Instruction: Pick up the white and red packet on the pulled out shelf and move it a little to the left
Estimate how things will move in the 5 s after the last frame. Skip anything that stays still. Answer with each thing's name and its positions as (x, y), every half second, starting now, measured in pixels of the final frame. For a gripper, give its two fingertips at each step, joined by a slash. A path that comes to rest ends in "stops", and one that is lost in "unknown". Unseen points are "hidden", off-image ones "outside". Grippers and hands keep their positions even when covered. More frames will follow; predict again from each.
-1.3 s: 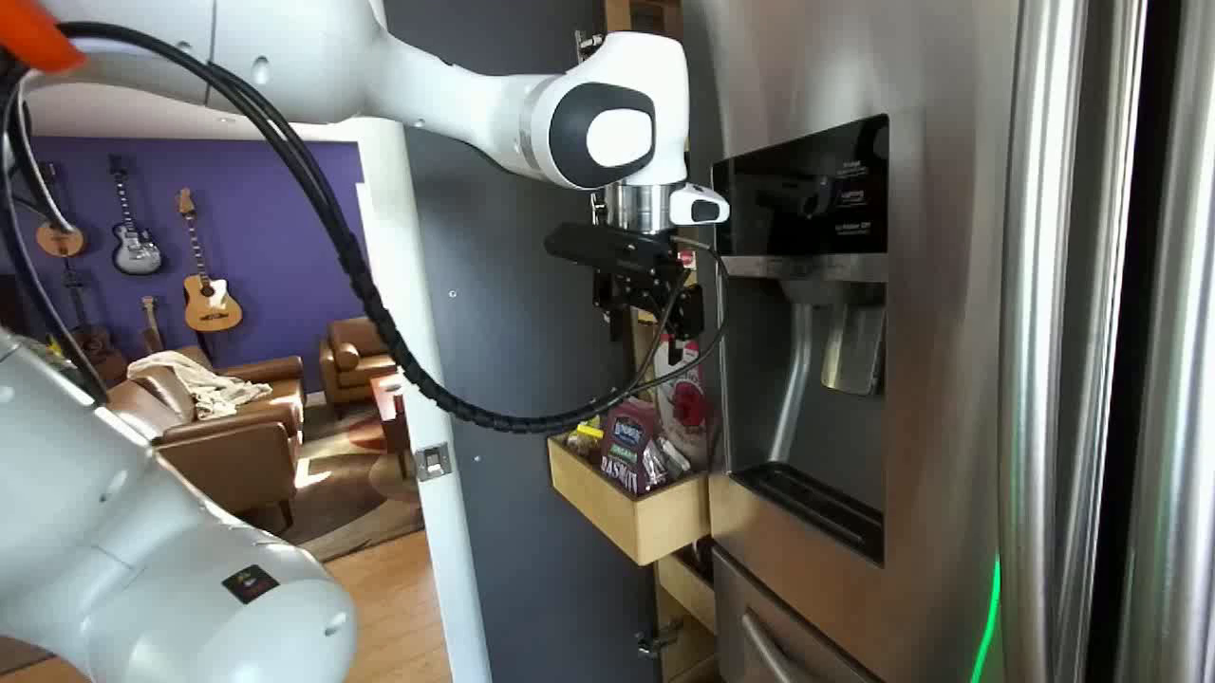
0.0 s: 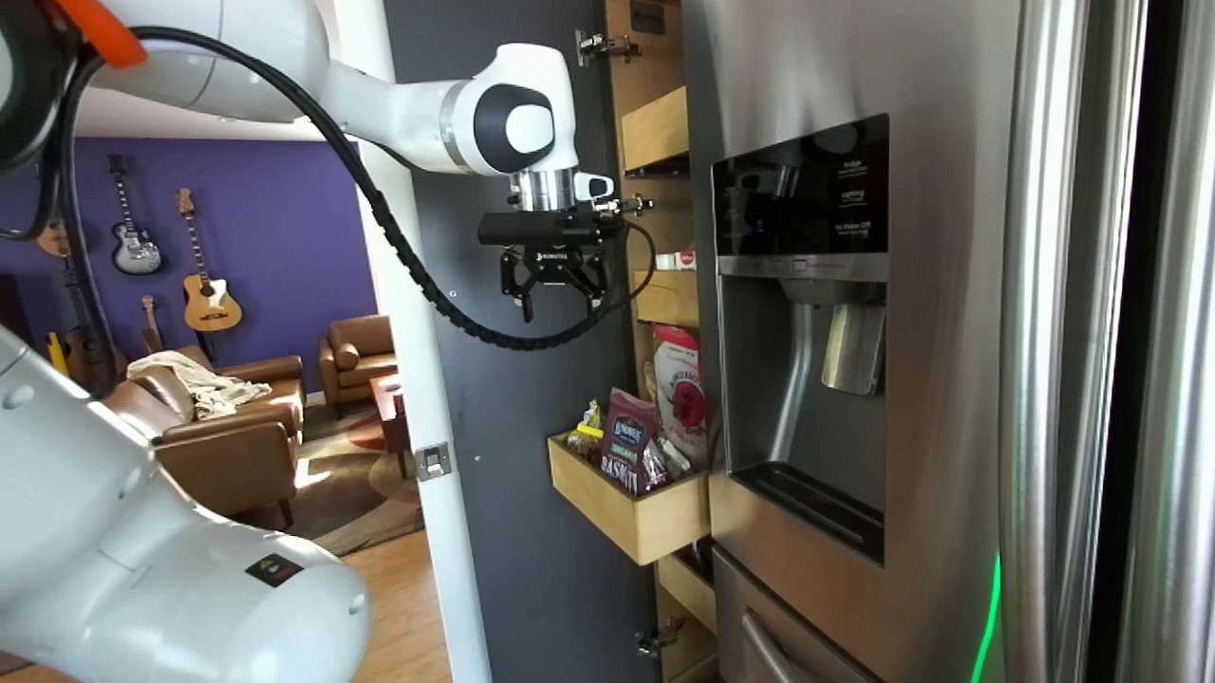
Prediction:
white and red packet: (681, 398) (681, 398) (681, 398) (681, 398) (681, 398) (681, 398) (681, 398) (681, 398) (678, 393) (655, 384) (632, 378)
maroon snack bag: (628, 434) (628, 434) (628, 434) (628, 434) (628, 434) (628, 434) (628, 434) (628, 434) (625, 434) (614, 438) (604, 442)
gripper: (593, 323)/(535, 323) (609, 307)/(554, 319) (640, 301)/(592, 320) (649, 288)/(604, 313) (658, 294)/(622, 325) (671, 309)/(640, 340) (674, 337)/(658, 353) (668, 347)/(667, 348) (669, 338)/(668, 339) (647, 318)/(646, 319) (619, 319)/(618, 320)

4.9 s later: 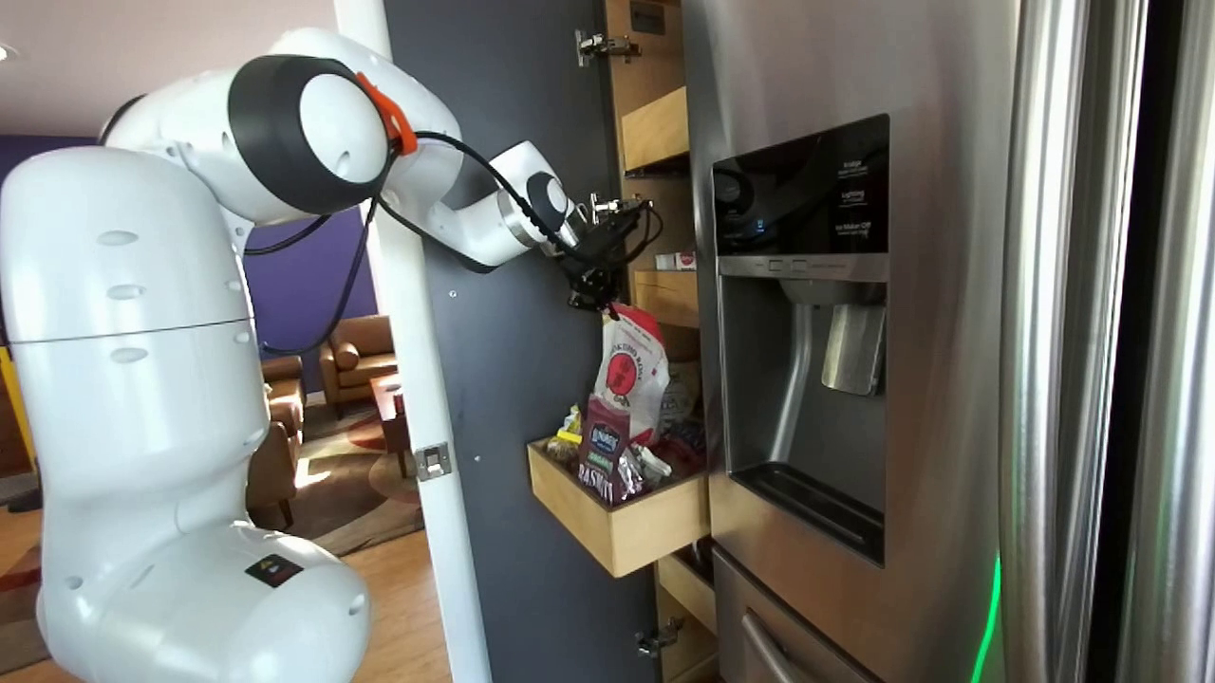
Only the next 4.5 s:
white and red packet: (632, 376) (634, 390) (633, 394) (633, 397) (632, 400) (628, 398) stops
gripper: (621, 317)/(620, 318) (621, 333)/(620, 334) (618, 342)/(617, 343) (610, 352)/(609, 352) (609, 354)/(608, 355) (601, 359)/(601, 360) (597, 367)/(595, 372) (602, 326)/(582, 343) (583, 282)/(536, 300) (538, 291)/(479, 304)

